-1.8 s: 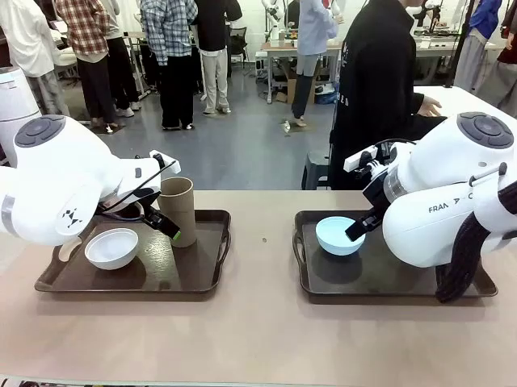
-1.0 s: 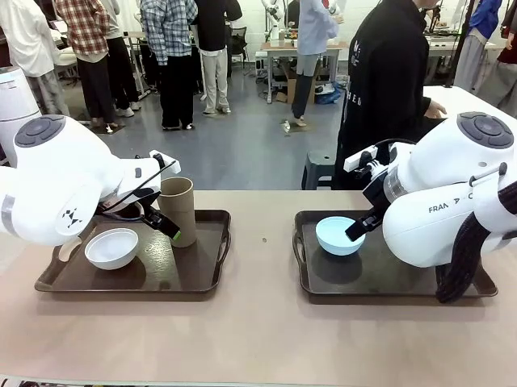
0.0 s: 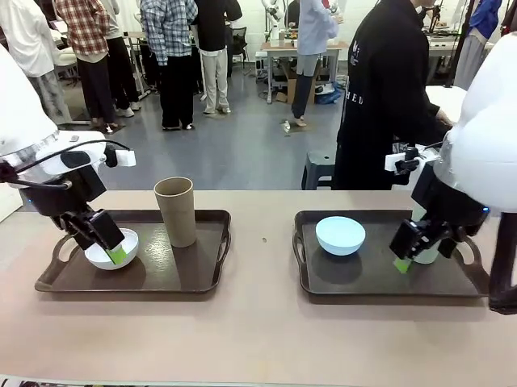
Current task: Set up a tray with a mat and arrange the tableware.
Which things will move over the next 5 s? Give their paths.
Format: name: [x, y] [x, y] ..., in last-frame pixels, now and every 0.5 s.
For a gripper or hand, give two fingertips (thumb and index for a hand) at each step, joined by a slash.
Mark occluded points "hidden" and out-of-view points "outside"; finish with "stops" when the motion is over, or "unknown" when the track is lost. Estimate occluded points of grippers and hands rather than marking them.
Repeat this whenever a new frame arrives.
beige cloth mat: hidden [448, 114] [440, 109] [430, 110] [414, 115] [391, 127] [366, 140] [358, 154] [373, 165] [378, 167] [373, 167]
hand on the left: outside outside [444, 102]/[449, 110] [437, 102]/[440, 112] [418, 105]/[418, 117] [386, 117]/[384, 129] [353, 132]/[348, 144] [340, 147]/[332, 159] [352, 156]/[344, 168] [356, 158]/[347, 170] [350, 157]/[342, 169]
hand on the right: [446, 123]/[455, 125] [446, 106]/[457, 108] [431, 99]/[442, 100] [422, 98]/[433, 100] [412, 104]/[422, 106] [395, 115]/[405, 119] [378, 129]/[388, 135] [376, 142]/[386, 150] [392, 153]/[403, 160] [398, 157]/[409, 163] [394, 157]/[405, 163]
robot's left gripper: [121, 260]/[93, 247] [132, 249]/[103, 236] [29, 239]/[19, 255] [24, 206]/[26, 235] outside/[20, 205] outside/[20, 204] stops
robot's right gripper: [439, 253]/[398, 266] [451, 259]/[409, 271] outside outside outside outside stops

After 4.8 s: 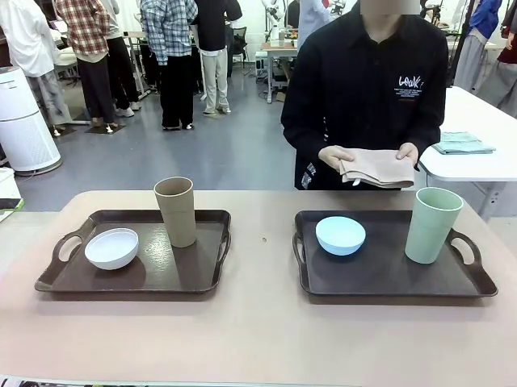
beige cloth mat: [377, 168] [367, 165] [357, 155] [352, 146] [348, 139] [355, 139] [352, 145] [349, 154] [347, 159] [356, 160] [358, 157]
hand on the left: [355, 158]/[346, 170] [343, 156]/[335, 168] [337, 142]/[331, 153] [347, 120]/[347, 129] [356, 107]/[360, 116] [368, 106]/[372, 114] [367, 107]/[370, 116] [362, 111]/[363, 121] [357, 114]/[356, 123] [342, 119]/[338, 126] [316, 128]/[313, 134]
hand on the right: [397, 157]/[409, 164] [388, 157]/[398, 163] [375, 149]/[385, 157] [370, 150]/[377, 160] [371, 133]/[374, 146] [372, 95]/[376, 109] [370, 103]/[375, 113] [364, 110]/[366, 120] [364, 115]/[365, 124] [377, 121]/[379, 128] [394, 124]/[396, 132]
robot's left gripper: outside/[20, 205] outside/[20, 205] [16, 153]/[33, 189] [152, 132]/[123, 139] [148, 134]/[122, 146] [284, 158]/[240, 163] [275, 143]/[230, 150] [313, 159]/[271, 169] [324, 160]/[282, 170] [316, 167]/[274, 174] [315, 191]/[276, 186]

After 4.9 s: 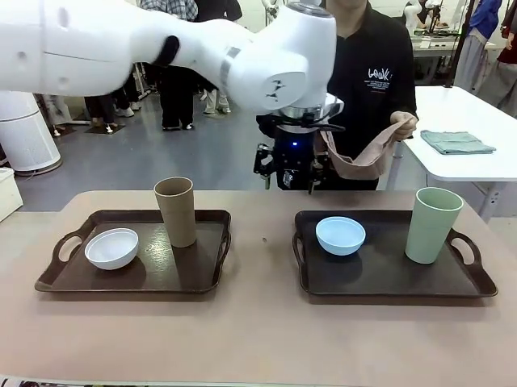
beige cloth mat: [361, 157] [346, 155] [338, 147] [341, 131] [349, 132] [353, 141] [353, 145] [352, 148] [347, 150] [338, 153] [332, 160]
hand on the left: [322, 130]/[318, 135] [296, 122]/[293, 127] [309, 89]/[308, 95] [345, 56]/[348, 64] [354, 65]/[358, 71] [354, 81]/[358, 87] [354, 93]/[356, 100] [351, 103]/[353, 110] [343, 108]/[343, 115] [321, 109]/[319, 116] [290, 110]/[284, 116]
hand on the right: [394, 120]/[397, 129] [392, 137]/[389, 145] [378, 155]/[373, 162] [359, 154]/[357, 166] [364, 110]/[362, 119] [367, 91]/[360, 94] [366, 98]/[359, 102] [360, 104]/[356, 109] [352, 108]/[348, 115] [360, 111]/[359, 117] [382, 110]/[385, 115]
robot's left gripper: [309, 192]/[270, 187] [317, 190]/[278, 185] [318, 192]/[280, 189] [333, 203]/[296, 204] [332, 216]/[296, 215] [330, 217]/[294, 216] [332, 217]/[297, 216] [333, 228]/[299, 228] [338, 238]/[315, 238] [336, 242]/[315, 242] [329, 240]/[326, 240]
robot's right gripper: outside outside [515, 183]/outside [470, 204]/[492, 225] [458, 202]/[476, 222] [437, 206]/[452, 225] [427, 213]/[442, 233] [421, 218]/[436, 239] [418, 224]/[427, 238] [418, 226]/[426, 239] [419, 230]/[424, 237]

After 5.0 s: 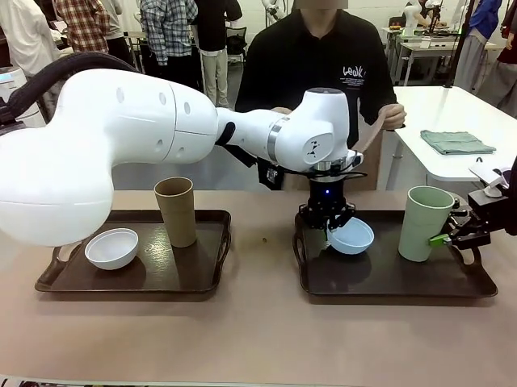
light blue bowl: [350, 235] [350, 236] [354, 214] [368, 180] [372, 169] [372, 171] [372, 170] [372, 170] [372, 170] [372, 170] [370, 175]
green cup: [424, 222] [427, 223] [439, 193] [451, 163] [454, 154] [453, 156] [453, 156] [453, 156] [453, 156] [453, 156] [451, 160]
beige cloth mat: [332, 160] [334, 153] [338, 133] [345, 158] [371, 193] [390, 229] [396, 260] [398, 272] stops
hand on the left: [290, 110]/[284, 116] [271, 101]/[274, 106] [284, 73]/[279, 78] [288, 129]/[284, 136] [301, 191]/[296, 199] [304, 224]/[299, 231] [296, 234]/[291, 242] [289, 212]/[283, 224] [298, 202]/[292, 208] [303, 171]/[299, 175] [324, 161]/[321, 166]
hand on the right: [382, 110]/[385, 115] [409, 95]/[406, 102] [419, 64]/[410, 79] [426, 118]/[426, 130] [463, 191]/[471, 198] [488, 230]/[501, 236] [491, 238]/[507, 247] [444, 212]/[456, 224] [422, 198]/[431, 202] [401, 162]/[402, 172] outside
robot's left gripper: [329, 240]/[326, 240] [328, 239]/[326, 239] [329, 222]/[328, 222] [348, 164]/[346, 164] [343, 178]/[341, 178] stops
robot's right gripper: [419, 230]/[424, 237] [422, 230]/[426, 237] [428, 198]/[440, 217] [447, 149]/[459, 172] [442, 160]/[455, 181] stops

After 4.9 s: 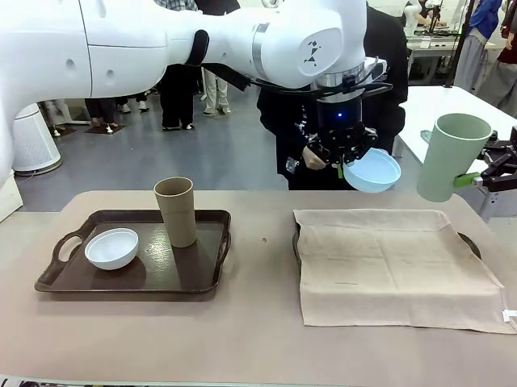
light blue bowl: [372, 170] [364, 197] [361, 215] [359, 229] [364, 228] [359, 238] stops
green cup: [452, 156] [448, 178] [439, 193] [427, 218] [424, 223] stops
teal cloth mat: [457, 143] [457, 143] [457, 143] [457, 143] [457, 143] [457, 143] [457, 143] [457, 143] [458, 142] [448, 133] [432, 126]
hand on the left: [326, 163]/[322, 167] [317, 153]/[315, 161] [313, 160]/[313, 168] [313, 168]/[313, 175] outside [402, 139]/[400, 146] [431, 134]/[430, 141] [457, 138]/[458, 147] [472, 141]/[474, 150] [464, 127]/[468, 138] [440, 121]/[445, 130]
hand on the right: outside [368, 159]/[369, 166] [357, 165]/[361, 169] [364, 152]/[357, 161] [373, 143]/[378, 146] [396, 127]/[402, 128] [413, 122]/[419, 123] [428, 125]/[436, 122] [440, 127]/[450, 125] [437, 118]/[450, 117] [421, 112]/[433, 113]
robot's left gripper: [345, 176]/[343, 176] [340, 199]/[337, 199] [337, 221]/[335, 221] [337, 234]/[335, 234] [341, 234]/[339, 234] [345, 241]/[329, 242] [343, 244]/[317, 245] [341, 229]/[308, 230] [324, 186]/[282, 183] [290, 159]/[244, 154] [300, 169]/[256, 164]
robot's right gripper: [442, 159]/[455, 180] [440, 179]/[452, 198] [431, 196]/[443, 213] [419, 220]/[434, 238] [417, 225]/[432, 244] [418, 224]/[436, 246] [432, 224]/[445, 244] [466, 216]/[475, 233] [505, 157]/[496, 169] outside outside

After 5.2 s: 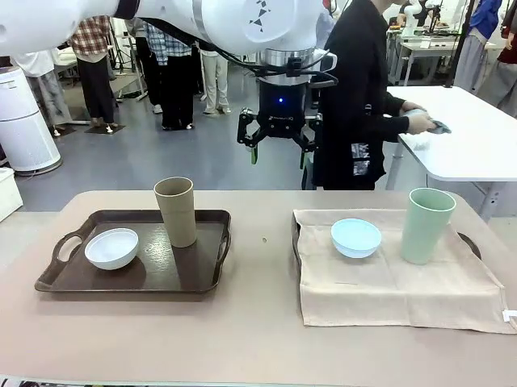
teal cloth mat: [425, 123] [407, 131] [348, 141] [284, 137] [243, 139] [203, 147] [180, 158] [169, 163] [163, 164] [166, 161] [170, 159]
hand on the left: [431, 119]/[436, 127] [403, 126]/[403, 135] [332, 131]/[324, 141] [269, 124]/[262, 130] [232, 124]/[227, 127] [193, 131]/[189, 132] [165, 143]/[160, 144] [150, 150]/[143, 151] [142, 152]/[133, 154] [146, 149]/[137, 151] [150, 146]/[141, 149]
hand on the right: [415, 110]/[427, 111] [408, 119]/[418, 123] [363, 132]/[370, 136] [302, 131]/[310, 137] [261, 134]/[270, 142] [222, 145]/[229, 153] [202, 152]/[211, 160] [192, 155]/[203, 162] [186, 155]/[198, 161] [189, 152]/[202, 159] [193, 149]/[205, 157]
robot's left gripper: [300, 167]/[257, 163] [301, 167]/[257, 162] [278, 161]/[234, 157] [113, 181]/[63, 183] [137, 165]/[90, 170] [82, 139]/[47, 163] [21, 74]/[20, 123] [14, 78]/[20, 127] outside/[4, 140] stops

